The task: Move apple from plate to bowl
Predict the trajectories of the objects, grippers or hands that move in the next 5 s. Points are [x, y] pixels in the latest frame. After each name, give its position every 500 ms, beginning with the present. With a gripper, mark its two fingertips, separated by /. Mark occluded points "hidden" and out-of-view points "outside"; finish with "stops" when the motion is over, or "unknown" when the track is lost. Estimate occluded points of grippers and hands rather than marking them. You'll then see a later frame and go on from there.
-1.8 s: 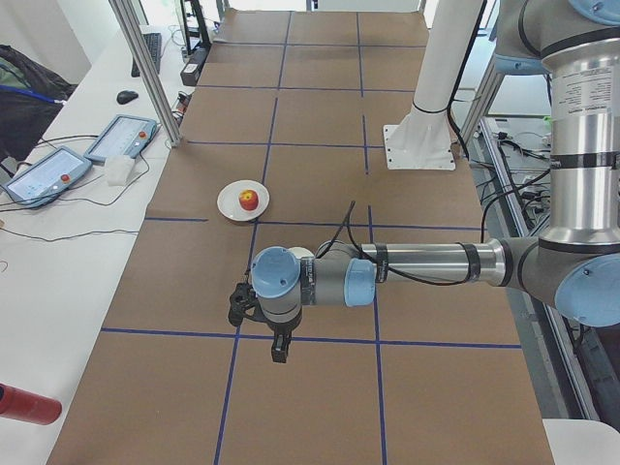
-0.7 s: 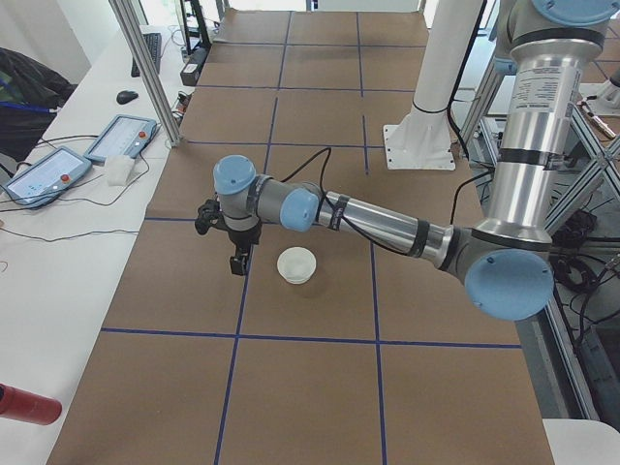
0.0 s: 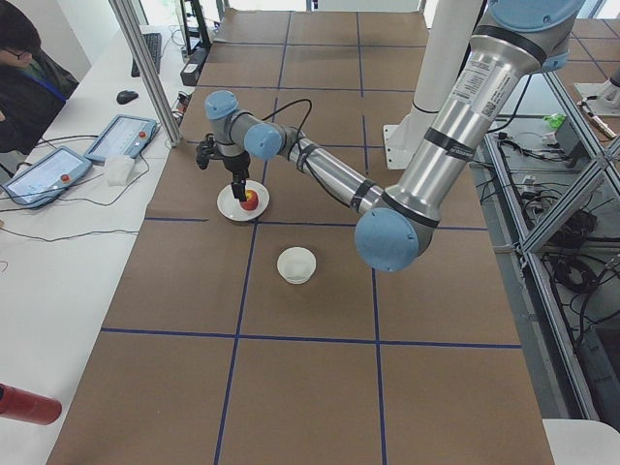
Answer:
red-yellow apple: [248, 200] [248, 200] [248, 200] [248, 199] [246, 199] [246, 195] [250, 183] [275, 227] [292, 251] [301, 259] [302, 262]
robot gripper: [239, 201]/[243, 191] [240, 202]/[244, 193] [241, 204]/[245, 194] [242, 206]/[246, 196] [241, 207]/[245, 197] [241, 203]/[245, 193] [245, 191]/[249, 181] [272, 238]/[275, 227] [290, 262]/[293, 251] [299, 270]/[301, 258] [300, 273]/[302, 261]

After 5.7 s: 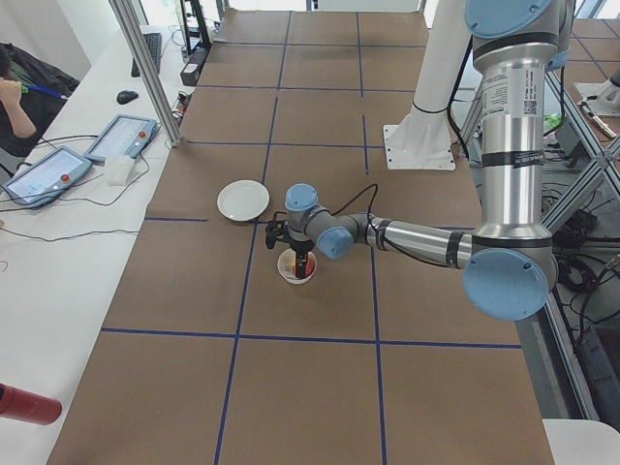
robot gripper: [300, 277]/[302, 264] [281, 260]/[285, 248] [261, 243]/[267, 232] [262, 274]/[267, 261] [267, 315]/[271, 301] [273, 353]/[275, 338] [277, 358]/[279, 343] [280, 361]/[282, 347] [280, 362]/[282, 347] [279, 366]/[281, 351] [278, 369]/[280, 353]

